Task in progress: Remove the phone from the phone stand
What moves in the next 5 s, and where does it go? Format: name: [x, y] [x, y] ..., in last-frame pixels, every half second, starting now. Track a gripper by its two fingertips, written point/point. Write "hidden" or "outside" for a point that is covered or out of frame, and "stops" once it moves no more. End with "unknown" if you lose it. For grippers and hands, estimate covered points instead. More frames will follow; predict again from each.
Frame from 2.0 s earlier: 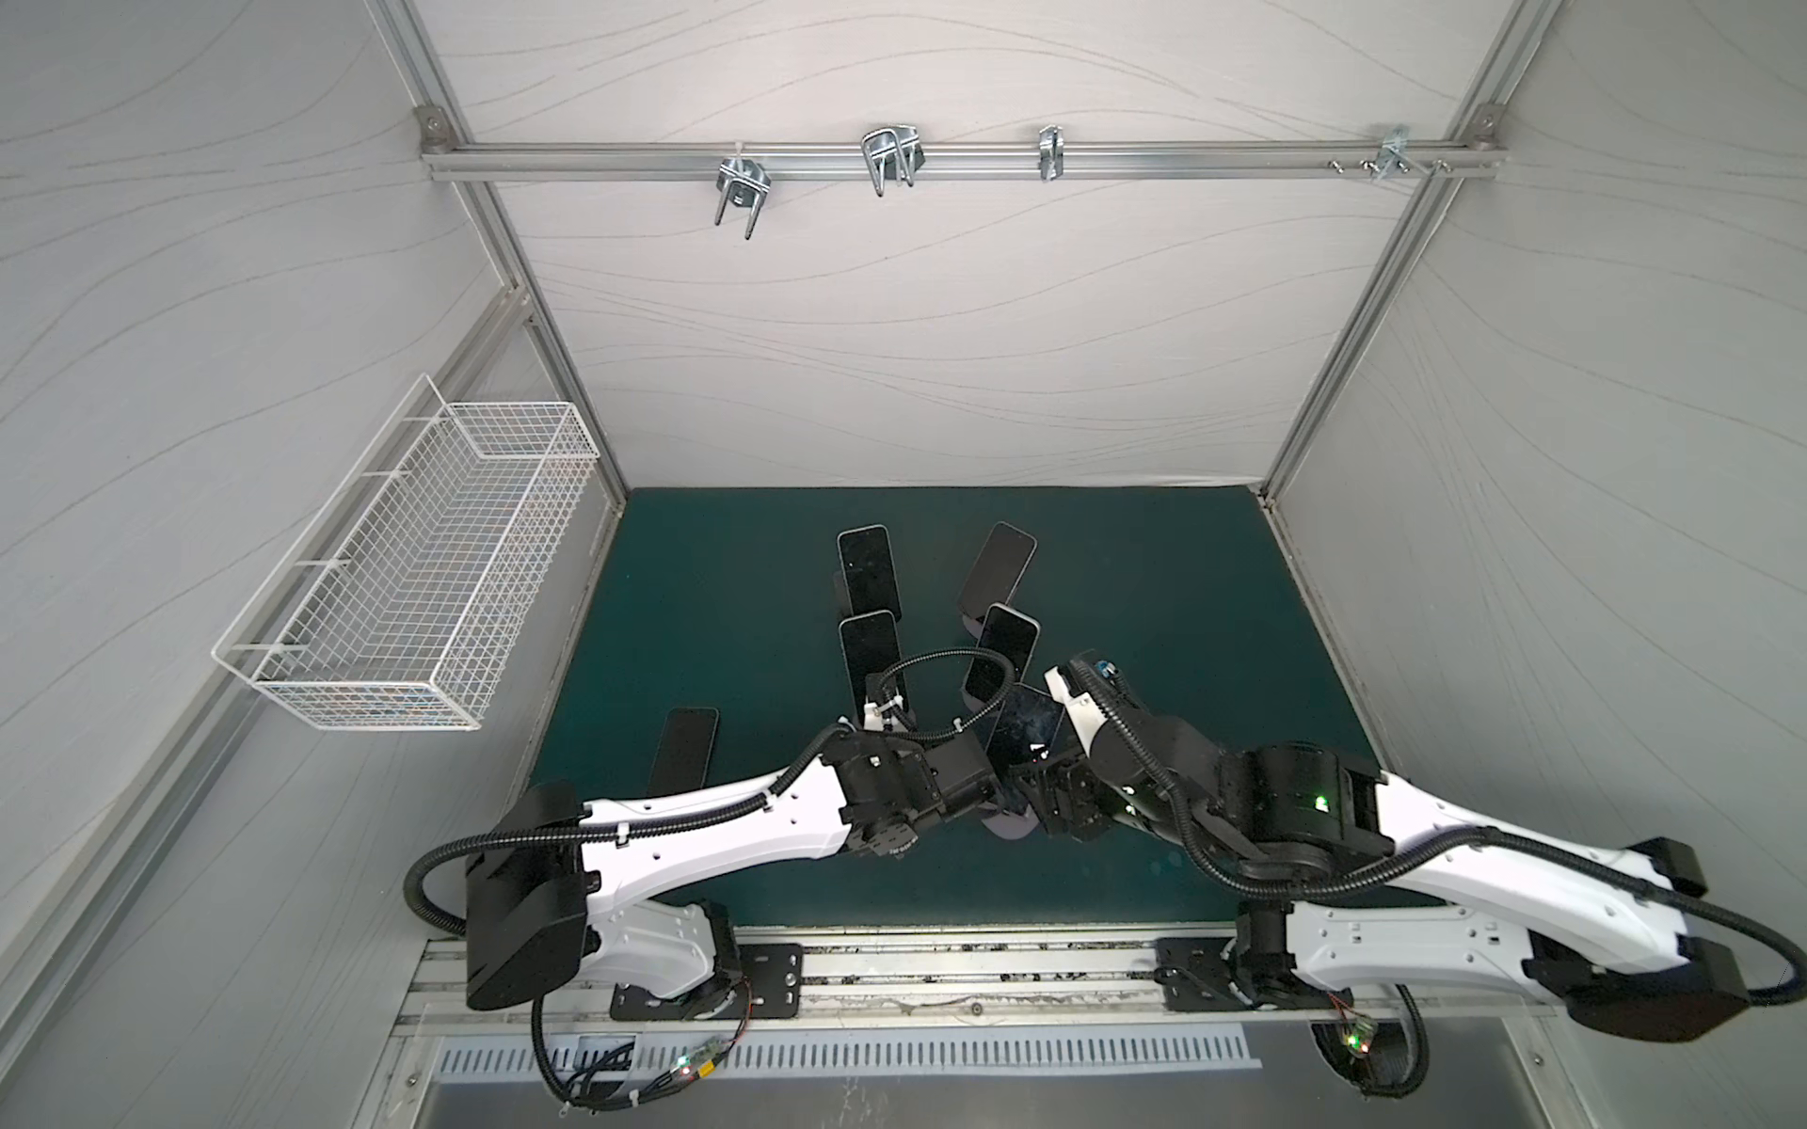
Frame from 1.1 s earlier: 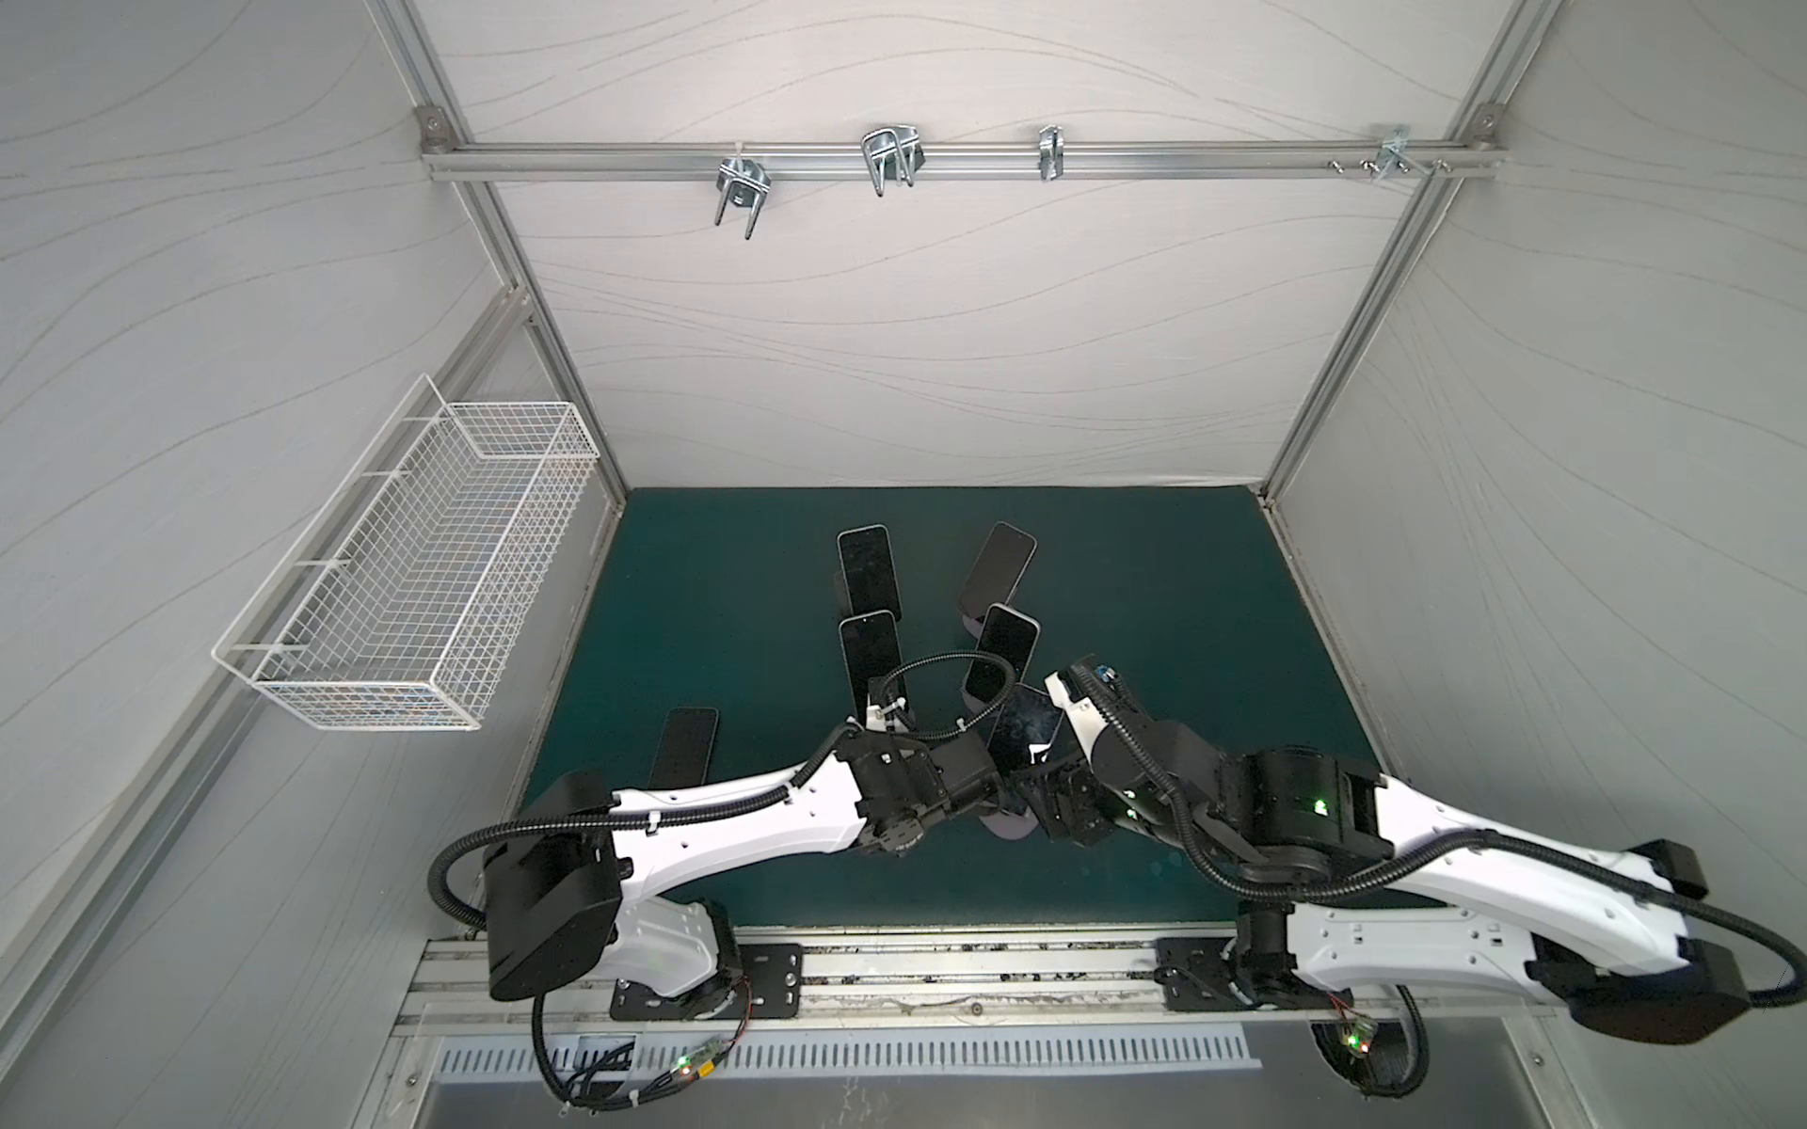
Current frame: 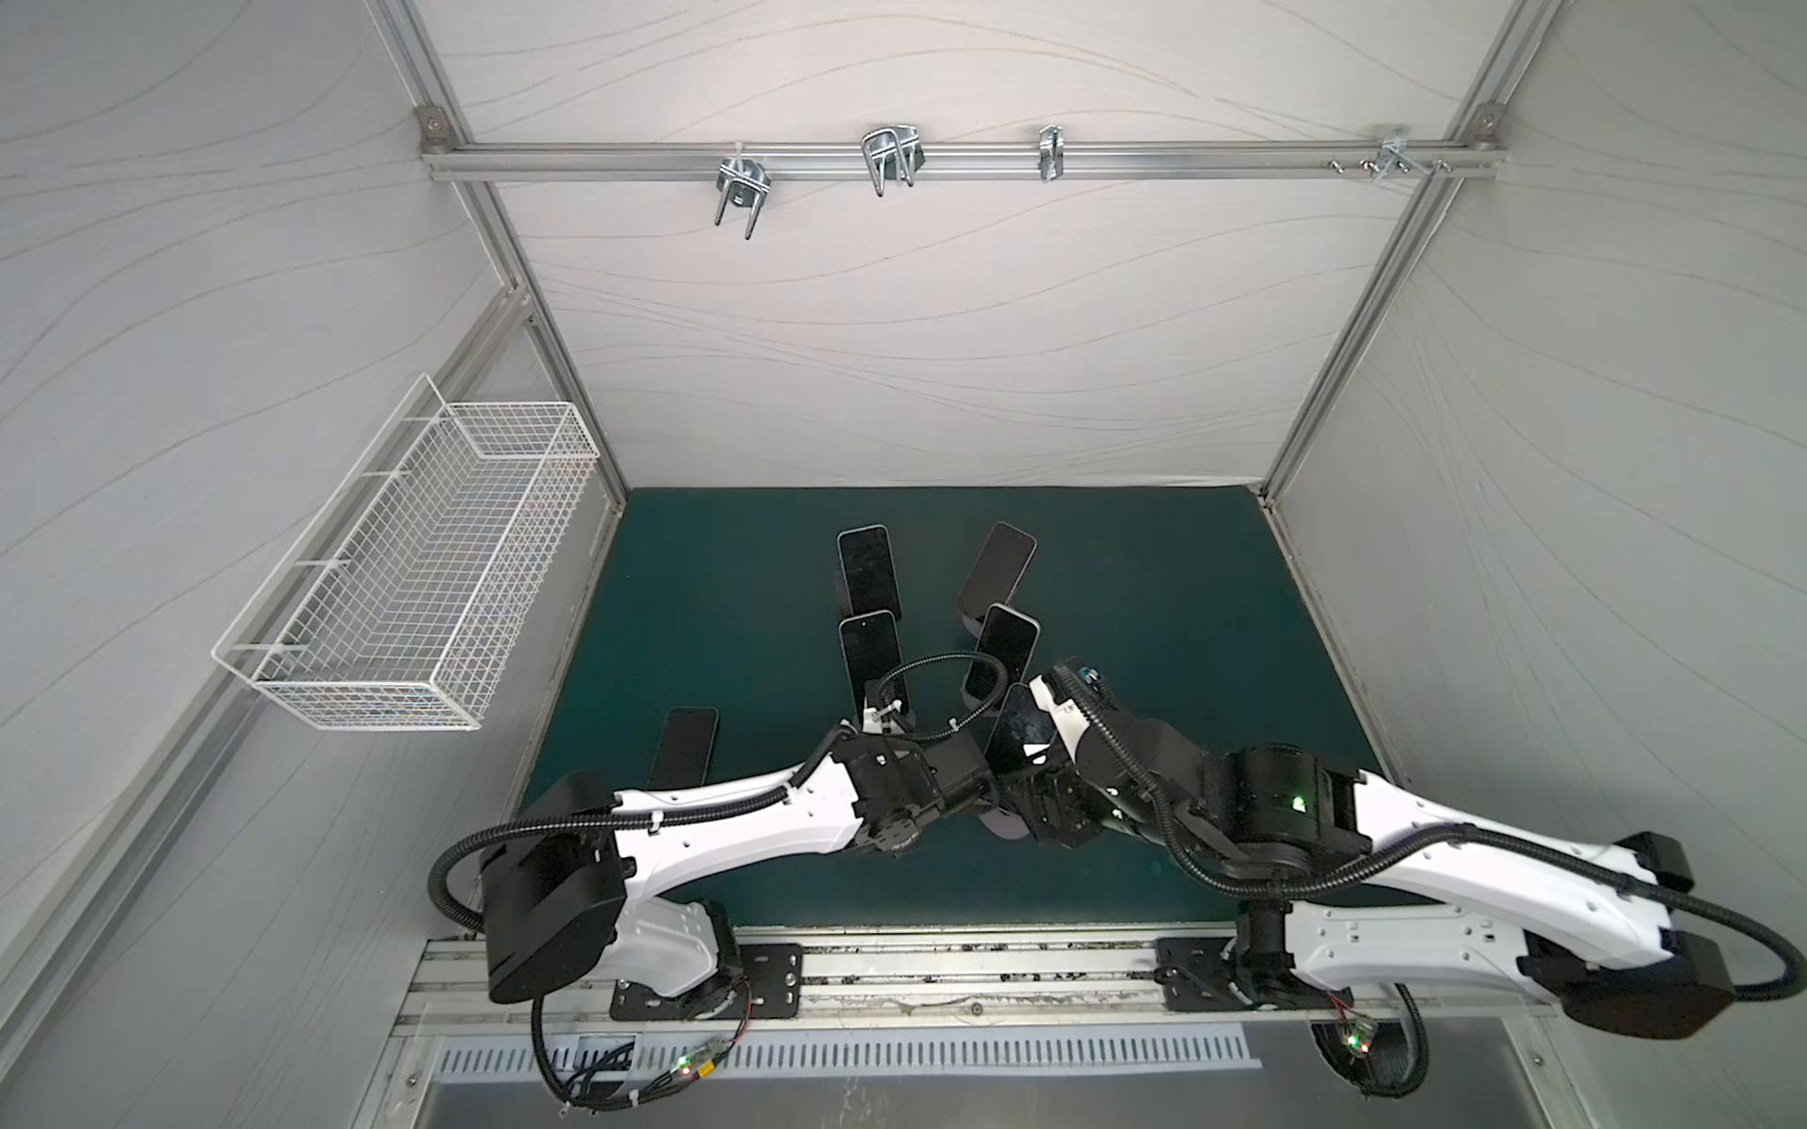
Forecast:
black phone stand: hidden hidden [894, 810] [888, 808] [881, 798] [878, 775] [866, 752] [851, 750] [831, 749] [802, 717] [787, 665]
left gripper: [991, 807]/[985, 776] [979, 807]/[973, 776] [971, 807]/[964, 776] [954, 807]/[946, 776] [928, 804]/[920, 773] [905, 790]/[894, 760] [878, 771]/[864, 742] [860, 765]/[847, 734] [851, 756]/[836, 727] [827, 717]/[804, 697] [807, 655]/[778, 642]
right gripper: [999, 810]/[997, 776] [994, 807]/[994, 773] [994, 807]/[994, 773] [994, 807]/[994, 772] [994, 806]/[993, 771] [994, 802]/[991, 768] [996, 796]/[992, 762] [999, 793]/[994, 759] [990, 789]/[979, 752] [976, 767]/[952, 729] [975, 729]/[952, 694]

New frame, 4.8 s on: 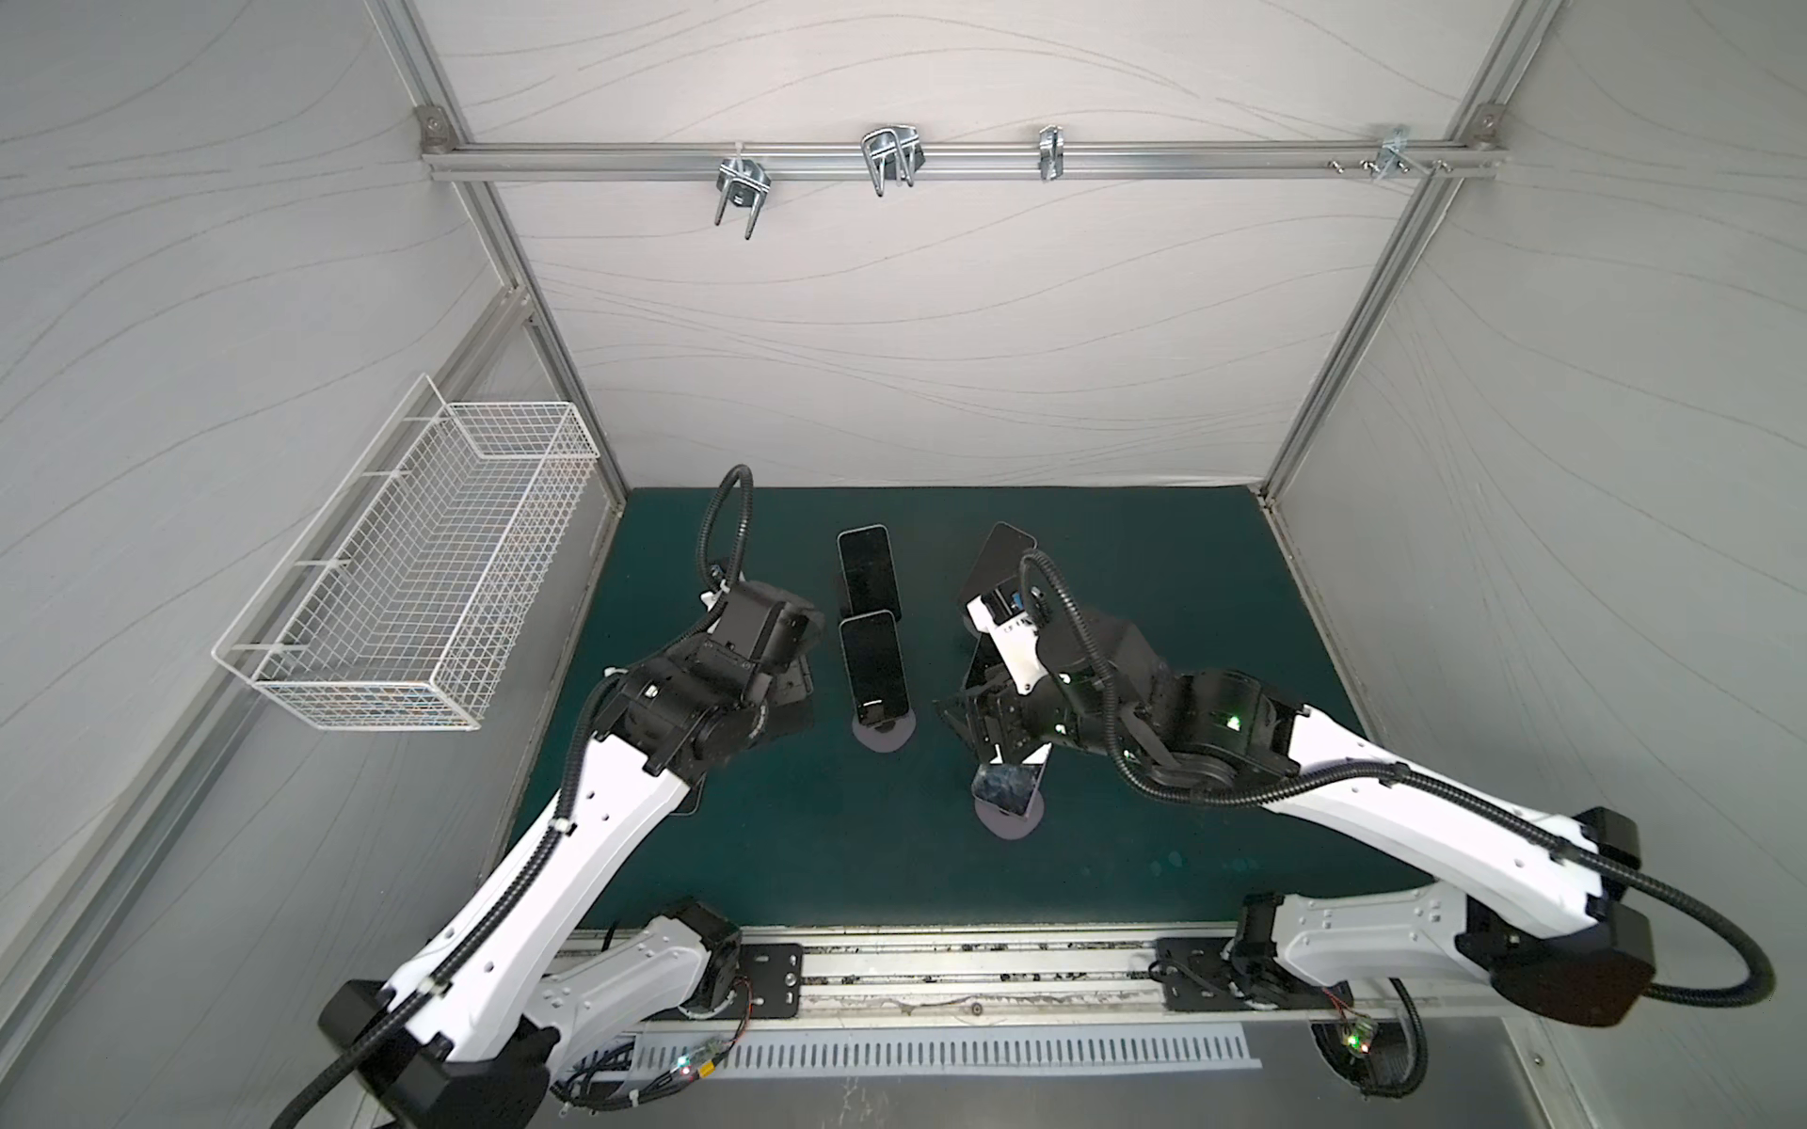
black phone stand: [782, 689] [793, 629] [772, 631] [765, 627] [786, 615] [795, 617] stops
left gripper: [802, 680]/[774, 666] [816, 618]/[785, 607] [798, 616]/[769, 605] [792, 610]/[763, 598] [809, 600]/[781, 591] [818, 603]/[789, 594] [826, 610]/[801, 594] [828, 618]/[813, 588] [828, 619]/[819, 576] stops
right gripper: [974, 745]/[943, 708] [977, 706]/[966, 672] [959, 660]/[937, 628] [960, 619]/[936, 586] [972, 606]/[952, 572] [981, 602]/[966, 566] [993, 602]/[981, 563] [990, 607]/[978, 568] [989, 614]/[975, 574] [993, 619]/[979, 577] [997, 642]/[985, 598]

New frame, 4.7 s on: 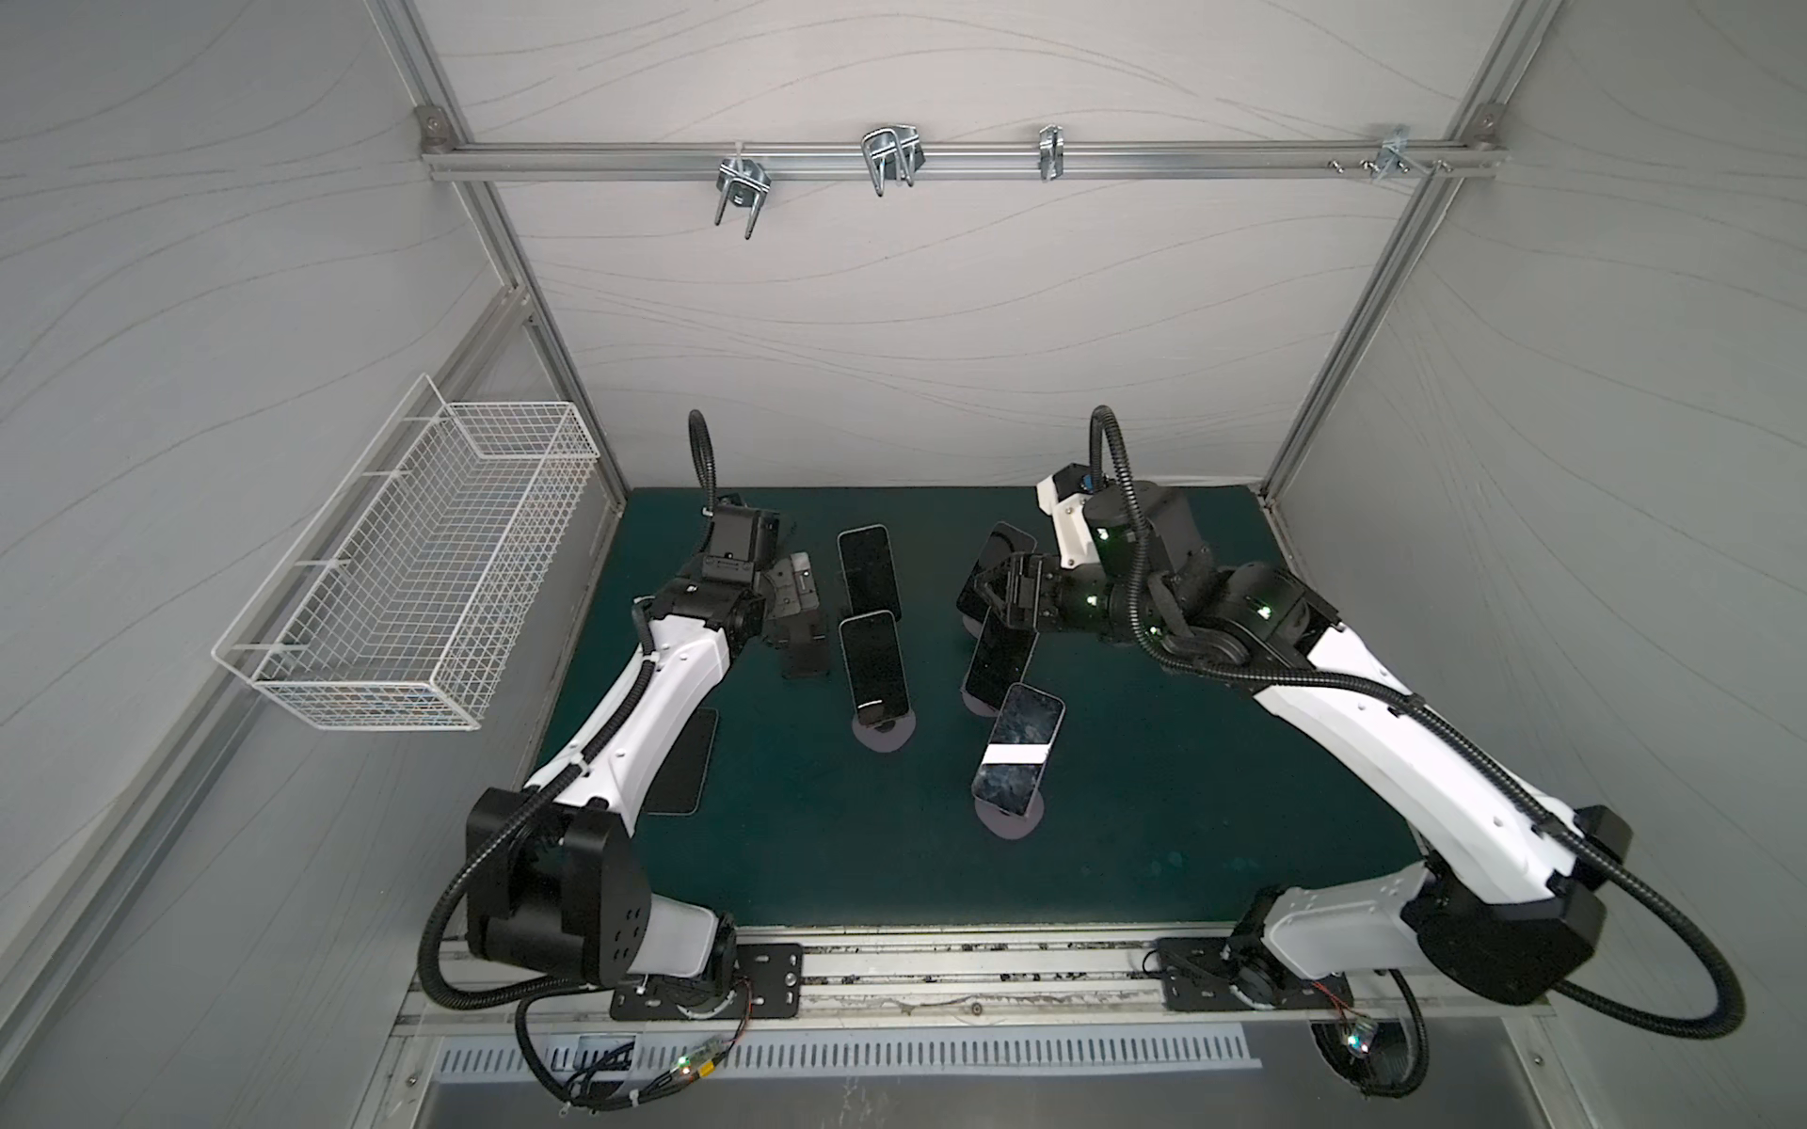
left gripper: [819, 612]/[808, 559] [819, 637]/[809, 577] [819, 662]/[810, 594] [843, 696]/[839, 632] [859, 764]/[879, 710] [839, 826]/[878, 779] [843, 835]/[885, 791] [864, 819]/[906, 777] [884, 804]/[923, 765] [890, 807]/[931, 767] [897, 810]/[939, 770]
right gripper: [994, 621]/[980, 579] [1000, 656]/[988, 610] [1006, 692]/[996, 642] [1021, 717]/[997, 676] [1050, 736]/[990, 710] [1065, 746]/[987, 725] [1069, 748]/[987, 727] [1069, 742]/[991, 720] stops

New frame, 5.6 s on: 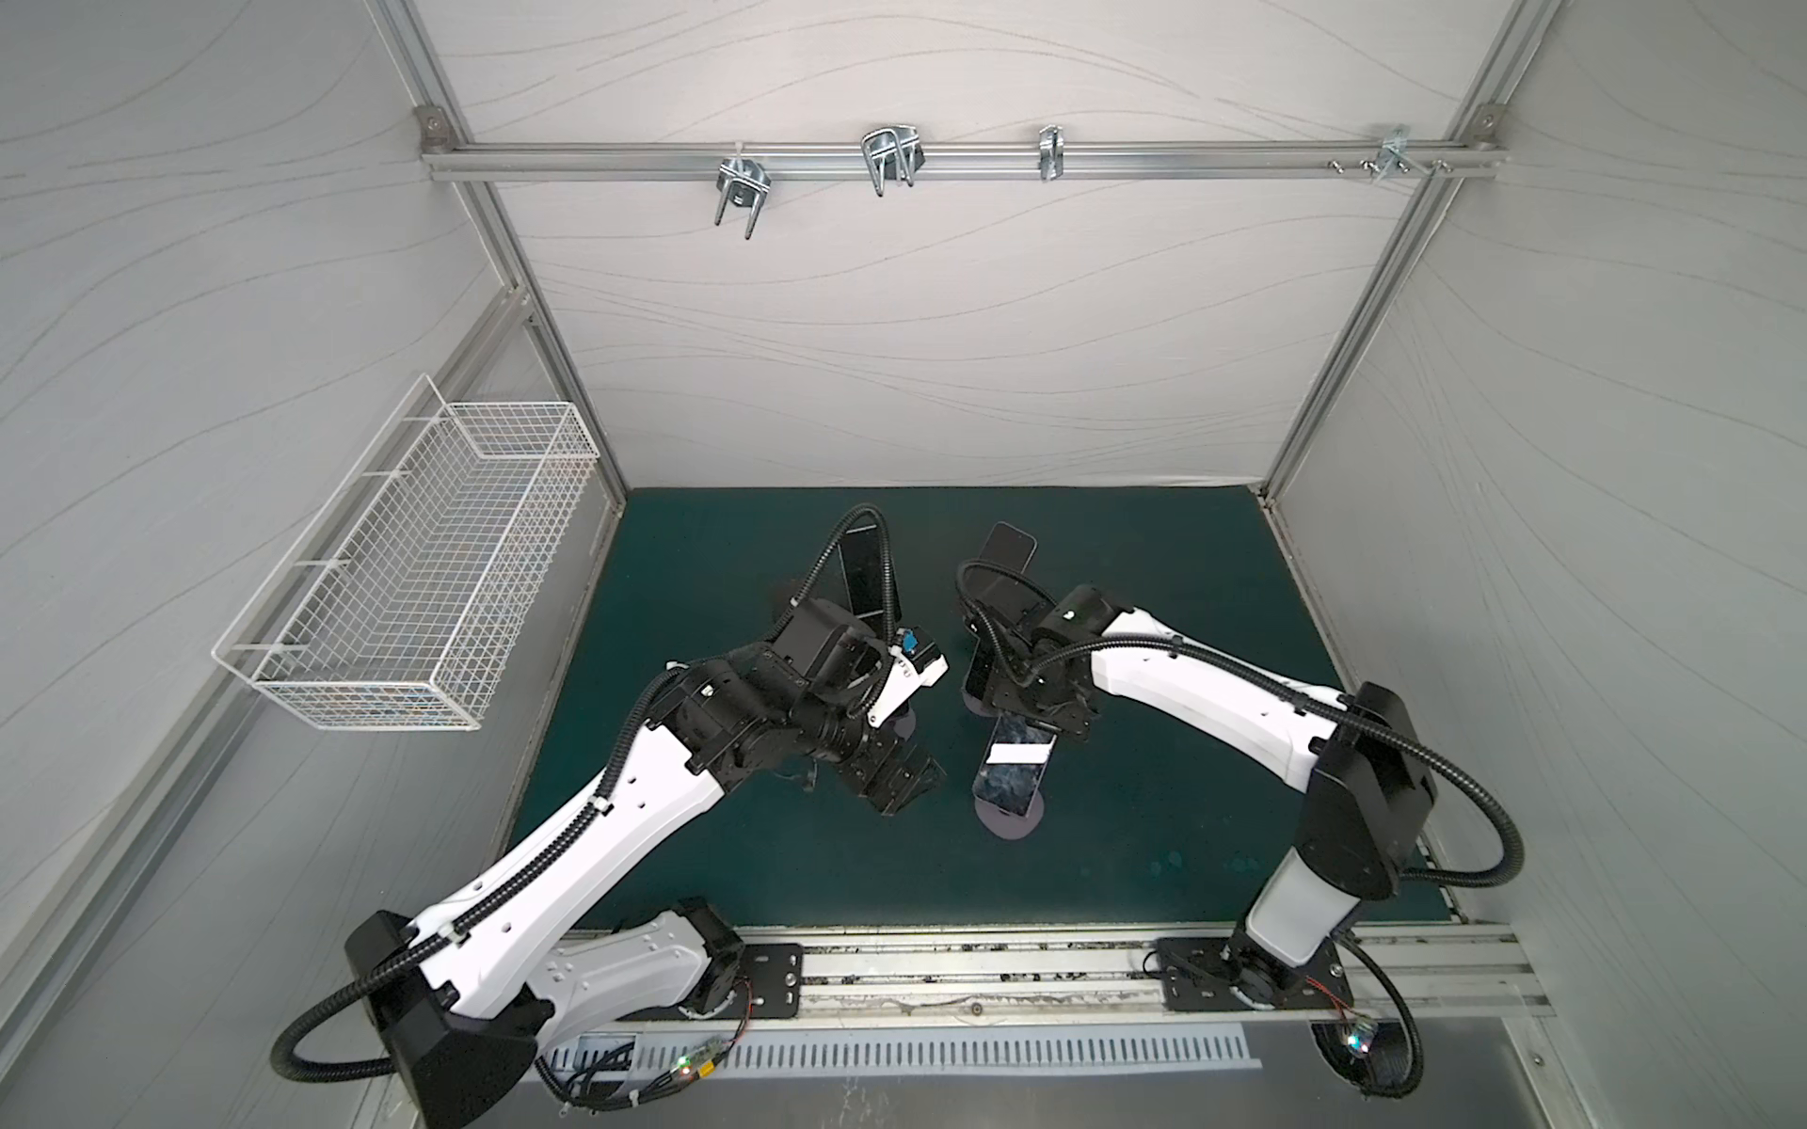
smartphone with glossy dark screen: [1019, 748] [1019, 748] [1019, 750] [1019, 751] [1019, 751] [1019, 751] [1021, 750] [1023, 749] [1031, 750] [1059, 759] [1087, 769]
left gripper: [895, 813]/[937, 771] [889, 816]/[932, 773] [884, 819]/[928, 777] [881, 821]/[926, 779] [879, 821]/[924, 777] [878, 821]/[921, 776] [887, 820]/[928, 775] [898, 817]/[938, 774] [913, 815]/[952, 773] [946, 812]/[984, 770] [979, 809]/[1016, 767]
right gripper: [1067, 731]/[997, 711] [1067, 734]/[997, 714] [1066, 736]/[995, 716] [1063, 737]/[994, 719] [1059, 737]/[996, 720] [1059, 737]/[997, 720] [1060, 734]/[998, 718] [1063, 731]/[999, 716] [1070, 730]/[1005, 716] [1097, 737]/[1032, 724] [1125, 745]/[1059, 733]

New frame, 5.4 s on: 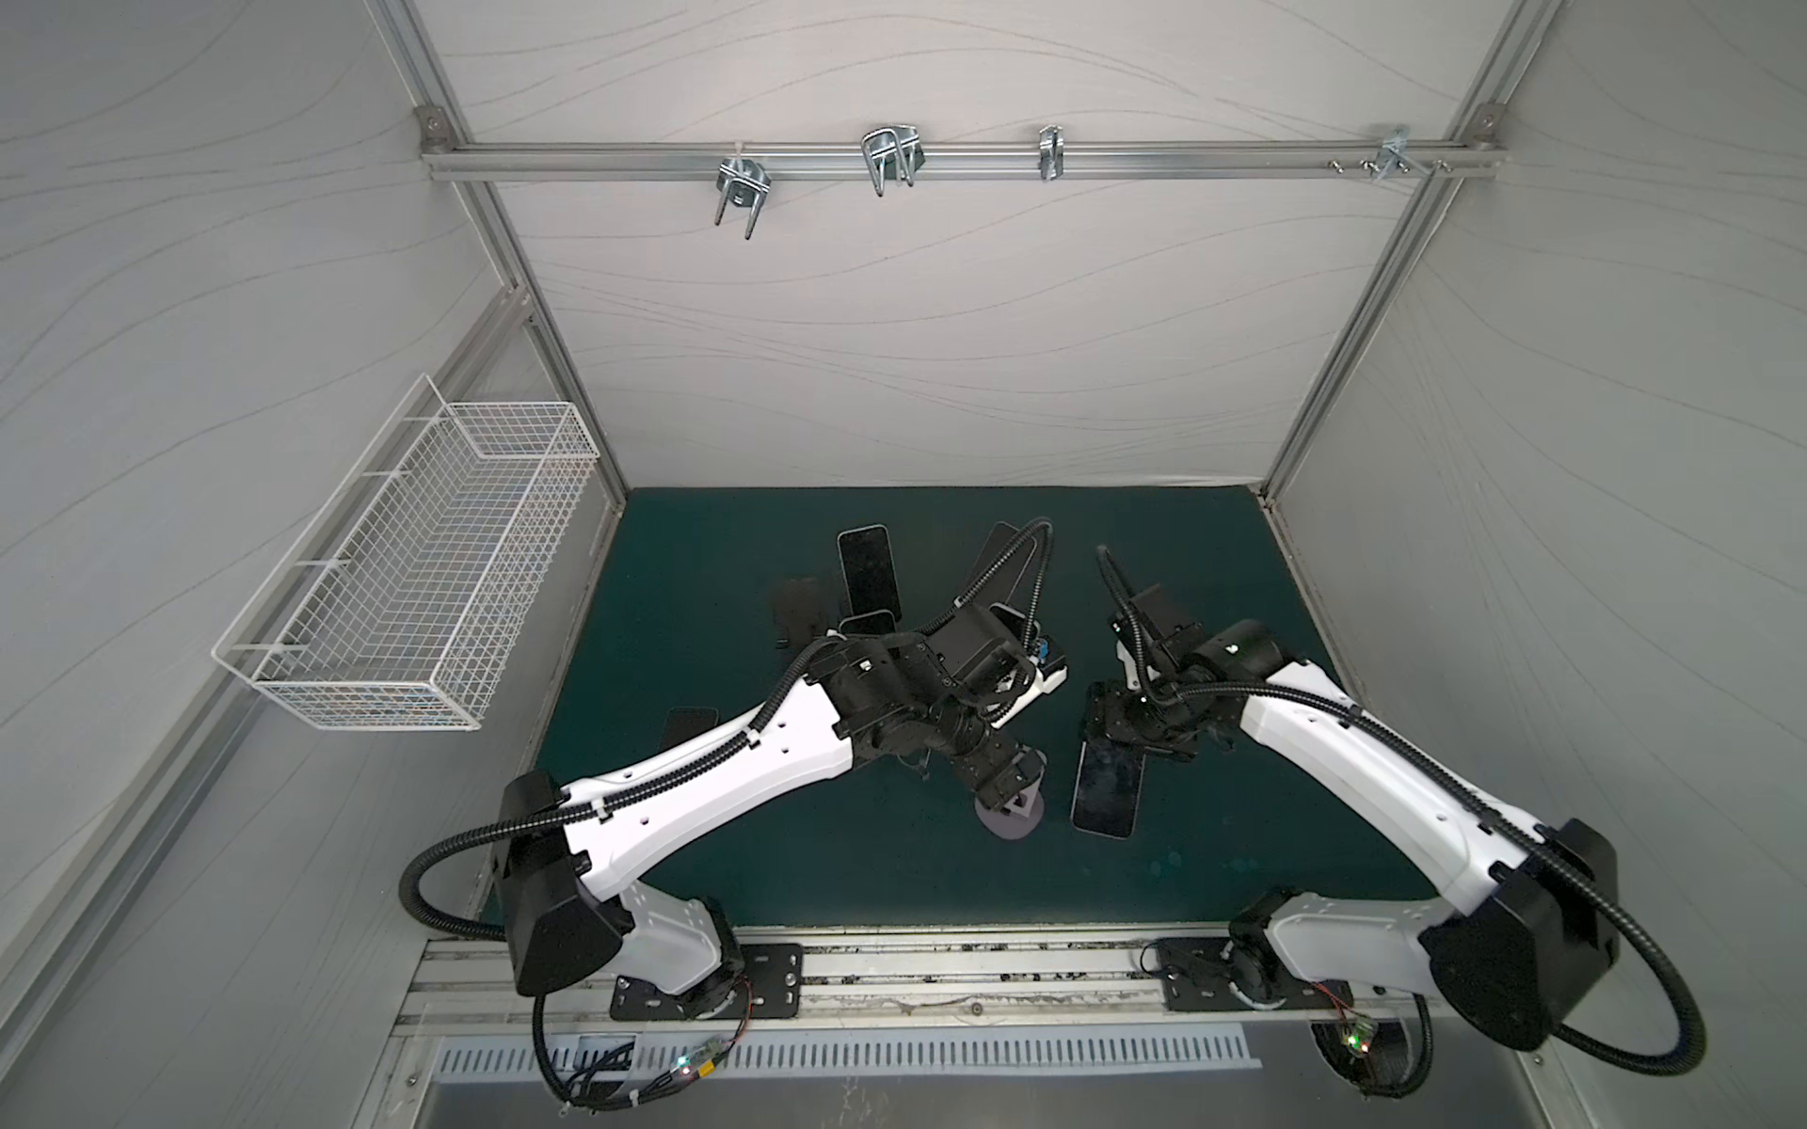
left gripper: [1005, 807]/[1042, 765] [1010, 802]/[1049, 765] [1011, 806]/[1055, 769] [1003, 817]/[1051, 784] [993, 829]/[1045, 801] [982, 841]/[1039, 818] [978, 835]/[1032, 807] [979, 829]/[1030, 798] [975, 827]/[1026, 795] stops

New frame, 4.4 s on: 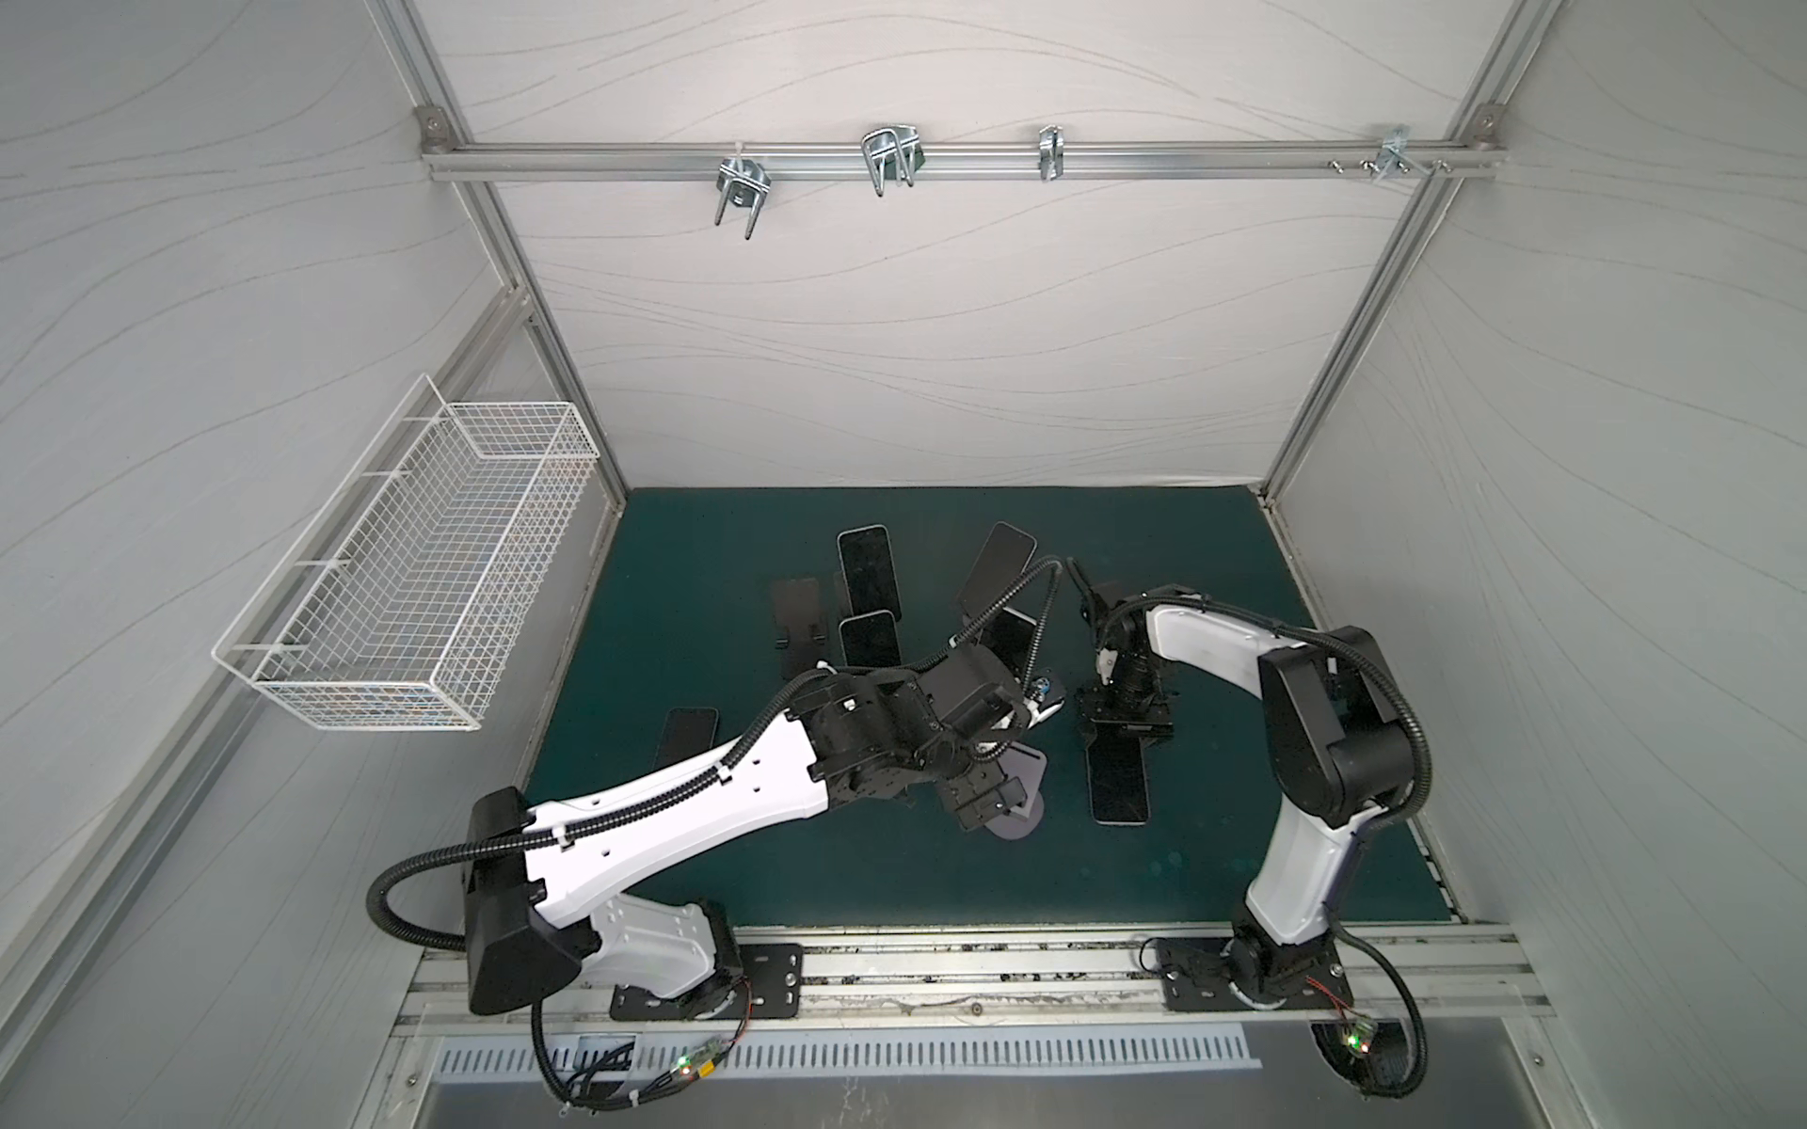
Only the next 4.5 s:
left gripper: [968, 827]/[1019, 793] [967, 826]/[1016, 792] [966, 824]/[1014, 790] [962, 826]/[1008, 792] [958, 829]/[1005, 793] [949, 832]/[995, 793] [908, 839]/[953, 791] [850, 850]/[895, 788] [830, 870]/[877, 799] [832, 886]/[877, 817]
right gripper: [1149, 737]/[1081, 734] [1155, 737]/[1079, 731] [1160, 737]/[1076, 728] [1164, 737]/[1076, 726] [1166, 737]/[1076, 725] [1168, 738]/[1076, 724] [1162, 752]/[1073, 730] [1151, 772]/[1068, 743] [1099, 792]/[1018, 761] [1058, 800]/[976, 765]

